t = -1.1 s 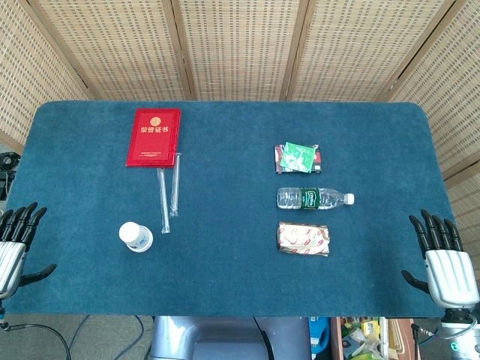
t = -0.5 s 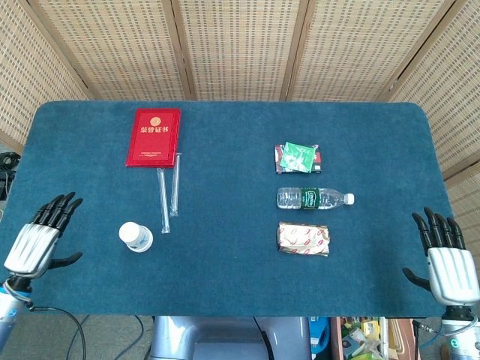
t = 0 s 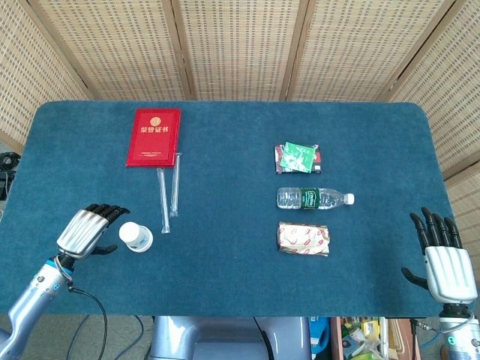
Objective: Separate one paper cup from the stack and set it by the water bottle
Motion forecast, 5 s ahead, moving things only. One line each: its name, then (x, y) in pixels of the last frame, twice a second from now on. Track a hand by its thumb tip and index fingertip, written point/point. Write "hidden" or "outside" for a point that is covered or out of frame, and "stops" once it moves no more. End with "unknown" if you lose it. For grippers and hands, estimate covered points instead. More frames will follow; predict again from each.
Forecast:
stack of white paper cups: (136, 237) (136, 237) (138, 237) (146, 224) (195, 193) (241, 189) (268, 191) (269, 194) stops
paper cup with green print: (139, 239) (139, 239) (141, 239) (152, 225) (201, 196) (247, 191) (274, 193) (275, 197) stops
left robot hand: (118, 246)/(130, 212) (128, 243)/(139, 214) (131, 245)/(137, 222) (138, 232)/(136, 207) (182, 201)/(181, 173) (227, 195)/(225, 168) (254, 195)/(253, 170) (257, 199)/(255, 174) (258, 200)/(256, 176) stops
right robot hand: (401, 268)/(411, 213) (401, 268)/(410, 213) (401, 268)/(409, 213) (396, 263)/(400, 210) (368, 232)/(358, 195) (336, 215)/(325, 189) (308, 208)/(299, 188) (291, 208)/(279, 190) (286, 207)/(270, 190) (284, 205)/(270, 192) (286, 206)/(273, 193)

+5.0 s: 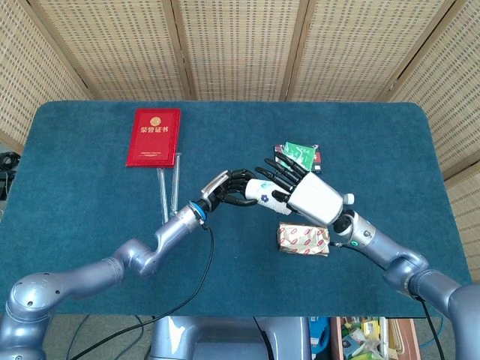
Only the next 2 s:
stack of white paper cups: (269, 196) (221, 177) (165, 182) (132, 197) (142, 206)
paper cup with green print: (276, 198) (298, 202) (306, 213) (313, 214) hidden
left robot hand: (257, 202)/(257, 178) (211, 185)/(209, 161) (155, 189)/(153, 164) (124, 204)/(125, 181) (129, 210)/(134, 160)
right robot hand: (287, 206)/(273, 193) (307, 213)/(299, 202) (301, 218)/(291, 211) (291, 227)/(275, 218) (276, 218)/(255, 204)

